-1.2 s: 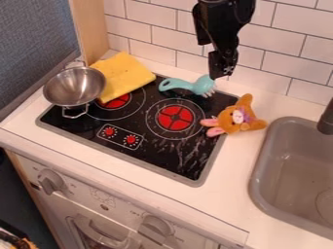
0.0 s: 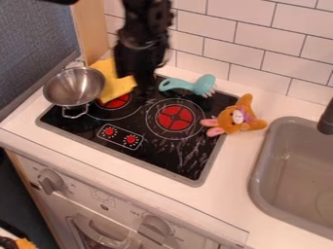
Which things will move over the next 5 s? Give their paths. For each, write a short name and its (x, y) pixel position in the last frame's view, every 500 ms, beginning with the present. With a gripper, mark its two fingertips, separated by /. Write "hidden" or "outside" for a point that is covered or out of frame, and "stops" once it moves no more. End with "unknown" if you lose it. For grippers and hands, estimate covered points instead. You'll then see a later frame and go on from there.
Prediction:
steel two-handled pot: (75, 87) (75, 87) (75, 87) (75, 88) (78, 83) (82, 77) (94, 73) (120, 77) (148, 97) (164, 118) (169, 124)
black robot gripper: (120, 77)/(145, 83) (92, 84)/(117, 93) (82, 91)/(108, 99) (86, 96)/(100, 100) (93, 94)/(100, 96) (98, 90)/(103, 93) (111, 89)/(115, 91) (137, 95)/(141, 97) (162, 116)/(167, 119) (175, 136)/(180, 138) (178, 140)/(185, 143)

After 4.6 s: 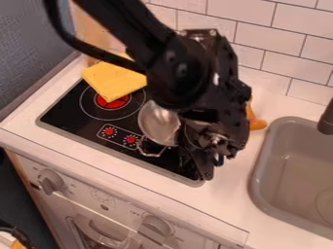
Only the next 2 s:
black robot gripper: (178, 140)/(183, 142) (178, 140)/(186, 144) (175, 132)/(193, 138) (170, 115)/(197, 124) (162, 94)/(190, 103)

